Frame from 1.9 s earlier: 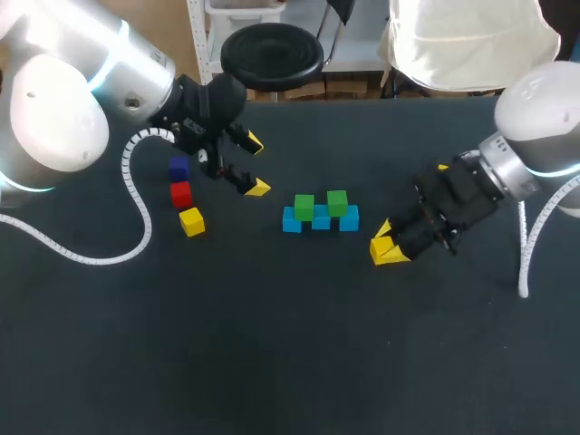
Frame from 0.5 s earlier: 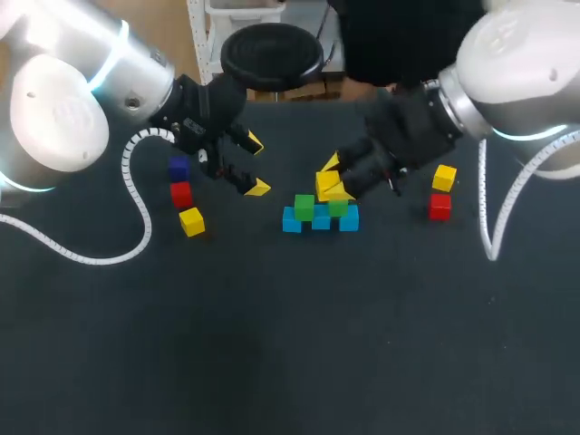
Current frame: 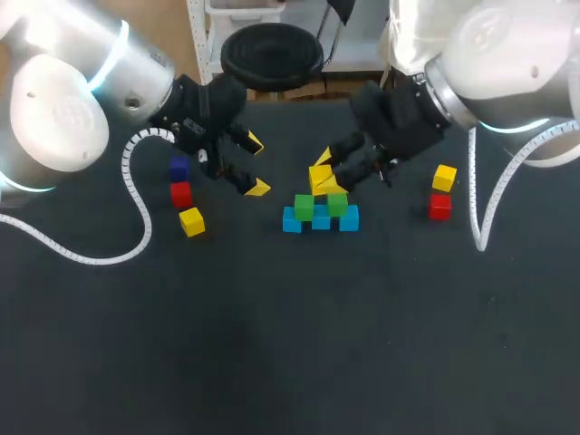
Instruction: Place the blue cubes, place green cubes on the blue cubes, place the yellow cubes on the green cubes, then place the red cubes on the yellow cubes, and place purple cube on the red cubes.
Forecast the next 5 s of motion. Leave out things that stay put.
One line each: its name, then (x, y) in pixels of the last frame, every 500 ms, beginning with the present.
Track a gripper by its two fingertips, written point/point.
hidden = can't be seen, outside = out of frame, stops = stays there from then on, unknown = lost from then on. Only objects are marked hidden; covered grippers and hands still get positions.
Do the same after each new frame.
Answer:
yellow cube: (321, 179) (330, 189) (326, 195) (325, 195) (326, 196) (325, 196) (324, 197) (323, 195) stops
robot's right gripper: (321, 187)/(318, 172) (330, 197)/(328, 182) (325, 203)/(324, 189) (325, 202)/(323, 189) (326, 203)/(324, 189) (324, 203)/(322, 190) (323, 203)/(321, 190) stops

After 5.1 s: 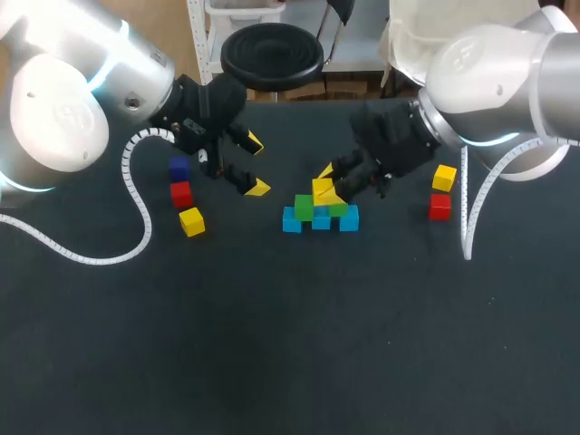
yellow cube: (323, 192) (323, 189) (322, 190) (321, 191) (320, 189) (319, 180) (318, 166) stops
robot's right gripper: (322, 199)/(321, 185) (322, 197)/(320, 183) (321, 197)/(320, 184) (321, 198)/(319, 185) (320, 196)/(319, 182) (320, 204)/(317, 174) (326, 200)/(324, 160) (347, 201)/(347, 157) (349, 210)/(349, 167) (351, 210)/(349, 171) (343, 218)/(342, 183)

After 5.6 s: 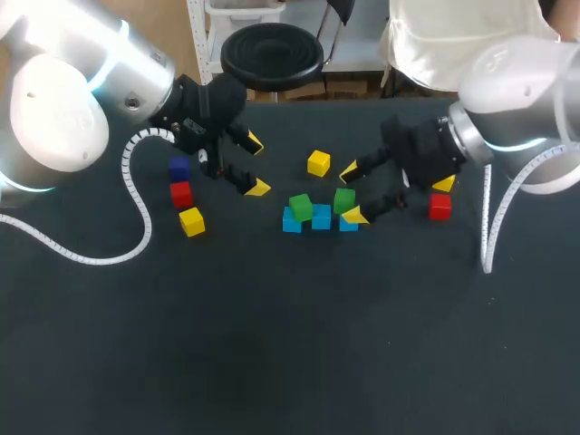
robot's right gripper: (346, 217)/(344, 181) (342, 205)/(341, 187) (338, 198)/(337, 186) (337, 204)/(336, 192) (335, 206)/(334, 193) (335, 204)/(334, 192) (335, 209)/(334, 197) (335, 213)/(334, 191) (330, 208)/(322, 168) (311, 210)/(301, 173) (304, 215)/(294, 182)

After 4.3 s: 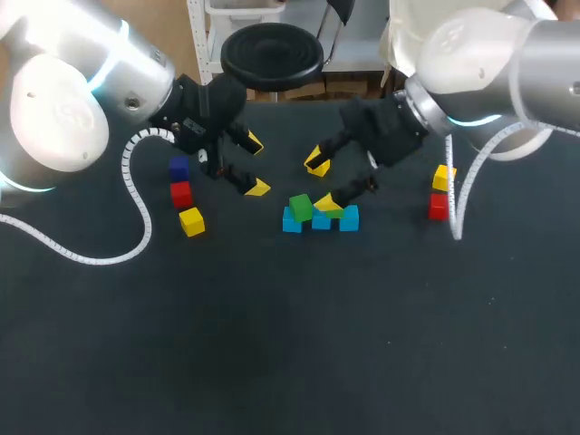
robot's right gripper: (317, 206)/(308, 168) (308, 215)/(297, 179) (302, 212)/(295, 188) (298, 207)/(294, 195) (300, 202)/(297, 189) (303, 211)/(301, 198) stops

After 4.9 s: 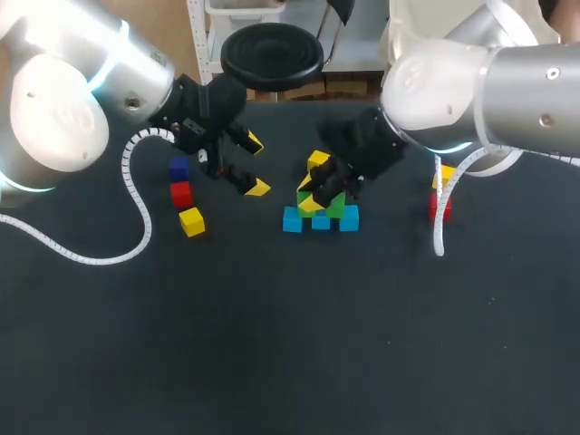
robot's right gripper: (303, 207)/(302, 195) (308, 202)/(306, 167) (333, 188)/(334, 148) (334, 180)/(334, 141) (337, 177)/(337, 138) (328, 166)/(329, 130) (320, 170)/(324, 138) (323, 180)/(329, 147) (324, 179)/(330, 147) (320, 177)/(324, 149) (321, 168)/(322, 158)

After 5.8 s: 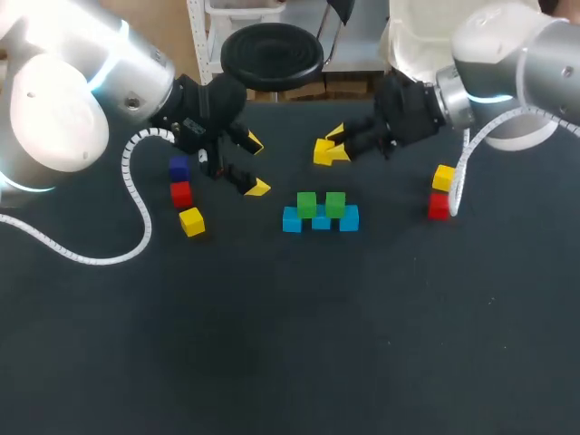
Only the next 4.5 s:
yellow cube: (324, 152) (320, 153) (317, 155) (318, 160) (321, 167) (323, 173) (324, 181) (324, 190) stops
robot's right gripper: (329, 153)/(329, 142) (322, 152)/(322, 140) (323, 154)/(323, 141) (329, 166)/(330, 155) (330, 166)/(331, 154) (328, 173)/(329, 163) (329, 185)/(330, 175) (328, 191)/(327, 180) stops

